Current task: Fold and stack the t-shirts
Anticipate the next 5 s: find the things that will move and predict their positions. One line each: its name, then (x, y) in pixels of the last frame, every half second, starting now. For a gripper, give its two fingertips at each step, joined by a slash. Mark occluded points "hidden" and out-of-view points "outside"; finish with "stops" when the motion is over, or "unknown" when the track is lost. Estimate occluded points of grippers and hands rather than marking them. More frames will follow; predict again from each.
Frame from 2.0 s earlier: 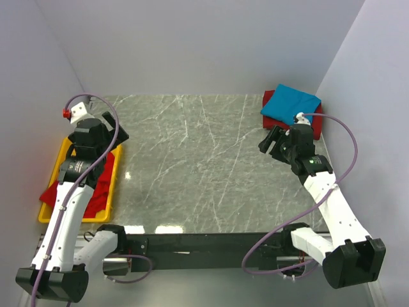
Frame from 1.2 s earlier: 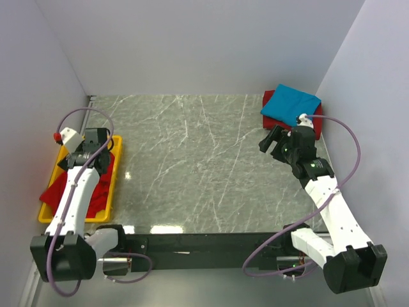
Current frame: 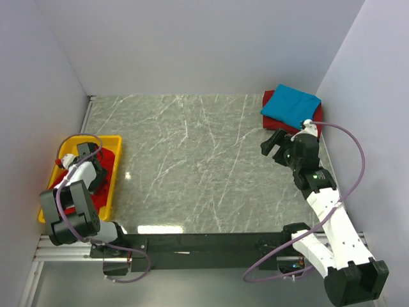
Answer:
red t-shirt: (84, 183) (89, 181) (98, 159) (160, 86) (203, 157) stops
robot's left gripper: (93, 191)/(100, 180) (97, 175)/(97, 175) (98, 112)/(98, 112) (149, 66)/(150, 66) (147, 135)/(165, 126) (140, 160)/(159, 153) (141, 165)/(159, 156) (140, 169)/(159, 160) (139, 169)/(157, 162) (143, 167)/(157, 163) (147, 167)/(152, 165)
robot's right gripper: (263, 144)/(281, 152) (262, 144)/(280, 153) (261, 145)/(279, 153) (261, 145)/(279, 153) (265, 144)/(283, 154) (241, 170)/(260, 176) (228, 192)/(247, 192) (228, 194)/(239, 194) (230, 195)/(230, 195) stops

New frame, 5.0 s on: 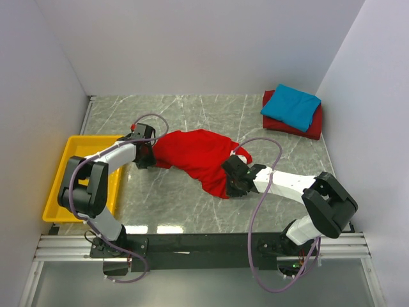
red t-shirt: (204, 159) (204, 159) (204, 158) (200, 151) (204, 131) (204, 153) (204, 158) (204, 158) (204, 158) (204, 159) (204, 162)
robot's left gripper: (147, 167)/(152, 165) (148, 166)/(153, 164) (152, 162)/(152, 162) (139, 138)/(139, 138) (108, 81)/(108, 81) (119, 115)/(119, 115) (129, 138)/(129, 138) (131, 139)/(131, 139) (131, 140)/(131, 140) (124, 139)/(124, 139) (118, 139)/(118, 139)
robot's right gripper: (229, 195)/(229, 195) (229, 195)/(229, 195) (228, 195)/(228, 195) (241, 168)/(241, 168) (279, 117)/(279, 117) (276, 153)/(276, 153) (266, 174)/(272, 177) (260, 184)/(268, 189) (262, 180)/(262, 180) (254, 181)/(254, 181) (256, 184)/(263, 186)

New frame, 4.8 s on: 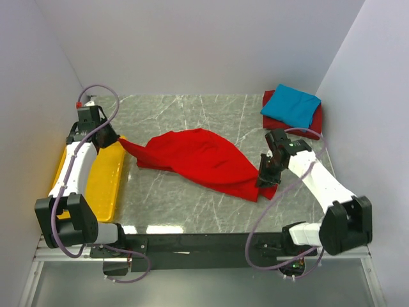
red t-shirt: (204, 161) (204, 164) (204, 164) (204, 164) (204, 164) (203, 163) (203, 159) (206, 125) (196, 97) (194, 117) (200, 112)
robot's left gripper: (116, 138)/(116, 138) (120, 139)/(120, 139) (122, 139)/(122, 139) (122, 139)/(122, 139) (122, 139)/(122, 139) (122, 139)/(122, 139) (125, 135)/(125, 135) (123, 70)/(123, 70) (91, 16)/(91, 16) outside (130, 25)/(130, 25)
robot's right gripper: (256, 185)/(259, 187) (255, 192)/(264, 195) (249, 199)/(257, 202) (246, 203)/(253, 205) (247, 205)/(254, 207) (248, 207)/(248, 207) (246, 174)/(246, 174) (258, 102)/(258, 102) (285, 75)/(285, 75) (325, 78)/(325, 78) (275, 84)/(275, 84)

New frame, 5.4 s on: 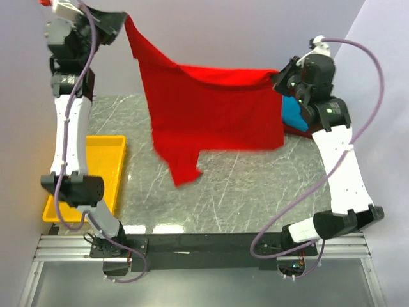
red t-shirt: (206, 106) (193, 86) (192, 122) (201, 158) (215, 174) (215, 176) (215, 176) (215, 174) (214, 165) (214, 158) (214, 156)
robot's left gripper: (124, 12)/(124, 12) outside outside (140, 6)/(140, 6) (167, 96)/(179, 86) (163, 121)/(177, 114) (162, 160)/(177, 152) (163, 153)/(178, 146) (167, 138)/(181, 132) (171, 125)/(185, 118) (168, 121)/(183, 114)
robot's right gripper: (274, 76)/(274, 76) (315, 75)/(315, 75) (341, 93)/(341, 93) (308, 100)/(308, 100) (272, 113)/(286, 121) (253, 139)/(269, 146) (246, 168)/(261, 176) (244, 169)/(259, 176) (243, 155)/(257, 163) (250, 141)/(264, 148) (246, 139)/(261, 145)

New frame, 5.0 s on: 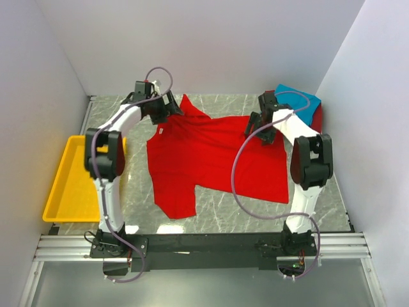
red t-shirt: (214, 156) (214, 156) (215, 154) (217, 149) (218, 148) stops
robot's left gripper: (168, 121)/(183, 114) (161, 147)/(177, 141) (161, 154)/(177, 147) (166, 144)/(181, 137) (153, 144)/(170, 137) (147, 178)/(164, 169) (144, 186)/(160, 174) (141, 187)/(157, 174) (141, 187)/(157, 175) (143, 184)/(159, 174) (162, 183)/(178, 178)
robot's right gripper: (246, 139)/(261, 145) (233, 167)/(249, 172) (235, 170)/(250, 174) (243, 158)/(258, 163) (231, 151)/(246, 153) (211, 175)/(224, 172) (197, 194)/(207, 189) (195, 203)/(204, 197) (195, 198)/(198, 197) (198, 190)/(198, 190) (204, 165)/(204, 165)

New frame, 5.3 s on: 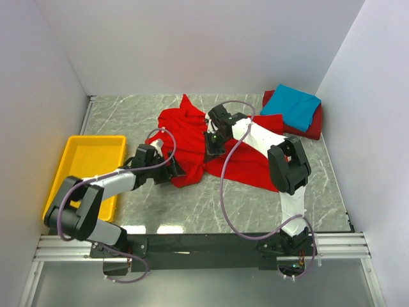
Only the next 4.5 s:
robot's left gripper: (172, 178)/(185, 173) (179, 165)/(189, 161) (176, 150)/(185, 144) (169, 161)/(180, 156) (175, 174)/(185, 170) (179, 163)/(188, 159) (181, 155)/(190, 151) (177, 166)/(186, 163) (177, 168)/(186, 164) (180, 154)/(188, 150)

